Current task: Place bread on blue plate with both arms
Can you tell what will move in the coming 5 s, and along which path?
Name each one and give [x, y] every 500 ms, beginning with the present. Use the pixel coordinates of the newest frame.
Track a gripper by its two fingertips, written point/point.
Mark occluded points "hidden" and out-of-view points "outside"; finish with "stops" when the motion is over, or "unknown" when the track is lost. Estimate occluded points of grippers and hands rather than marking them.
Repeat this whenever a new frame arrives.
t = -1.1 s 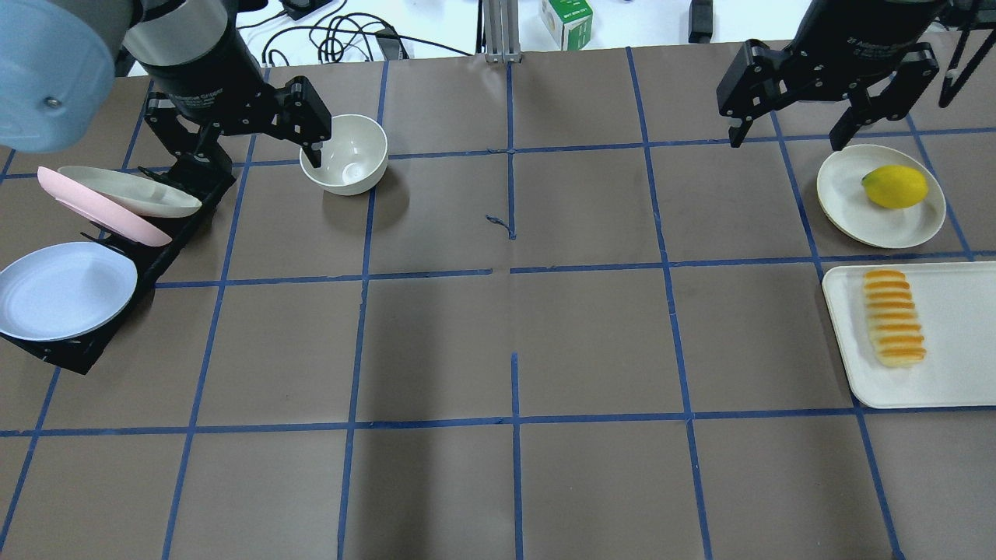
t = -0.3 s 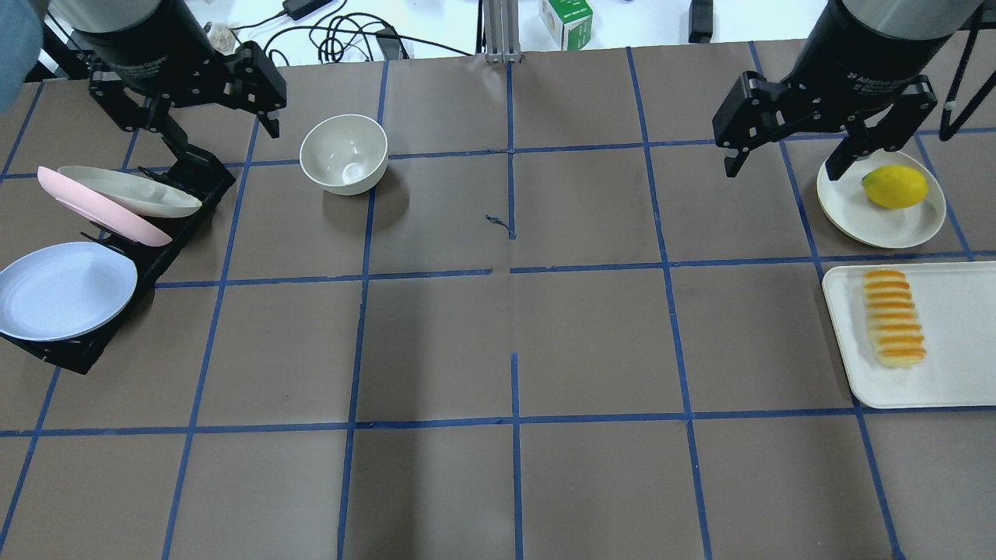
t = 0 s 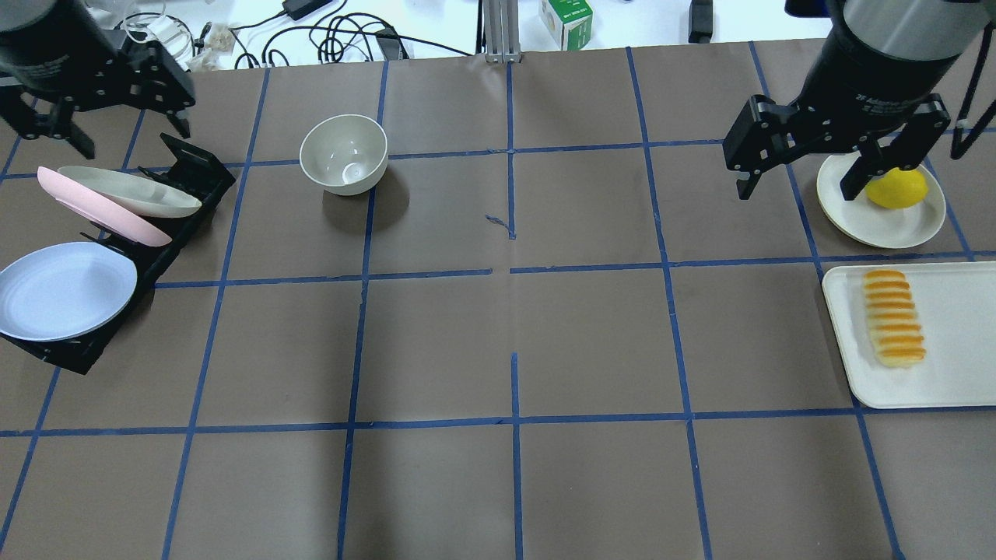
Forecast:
blue plate: [65, 291] [65, 291] [65, 291] [65, 291] [65, 291] [59, 296] [53, 303] [57, 303] [34, 295] [9, 302] [179, 275]
striped bread loaf: [893, 317] [893, 317] [893, 317] [893, 317] [894, 313] [896, 310] [895, 311] [892, 311] [897, 300] [903, 277] [860, 235]
robot's left gripper: [95, 154]/[183, 135] outside outside outside outside/[1, 329] outside/[1, 337] outside outside outside outside [55, 290]/[55, 290]
robot's right gripper: [743, 190]/[838, 192] [768, 220]/[863, 222] [821, 289]/[897, 295] [884, 344]/[949, 346] [888, 332]/[949, 330] [879, 315]/[939, 312] [869, 316]/[927, 314] [874, 323]/[912, 322] [895, 310]/[903, 310] [902, 286]/[909, 285] [883, 237]/[890, 237]

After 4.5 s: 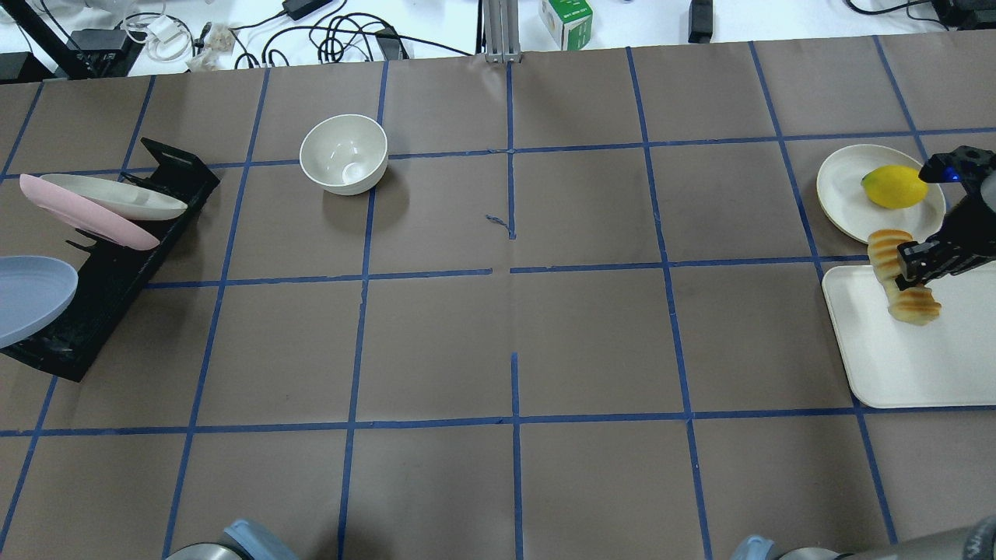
blue plate: [9, 302] [179, 275] [349, 248] [451, 240] [477, 255] [503, 270] stops
striped bread loaf: [903, 277] [860, 235] [818, 193] [749, 185] [651, 214] [552, 244] [524, 266] [506, 280] stops
robot's left gripper: outside [55, 290]/[55, 290] [286, 239]/[286, 239] [411, 254]/[411, 254] [446, 271]/[446, 271] [431, 257]/[464, 253] [371, 224]/[429, 220] [318, 195]/[389, 192] [289, 159]/[366, 156] [272, 149]/[350, 149] [271, 149]/[350, 149]
robot's right gripper: [902, 286]/[909, 285] [883, 237]/[890, 237] [840, 185]/[847, 185] [724, 183]/[731, 183] [607, 201]/[613, 201] [551, 232]/[557, 233] [516, 264]/[522, 265] [500, 268]/[524, 272] [539, 226]/[597, 233] [649, 183]/[725, 183] [679, 164]/[763, 162]

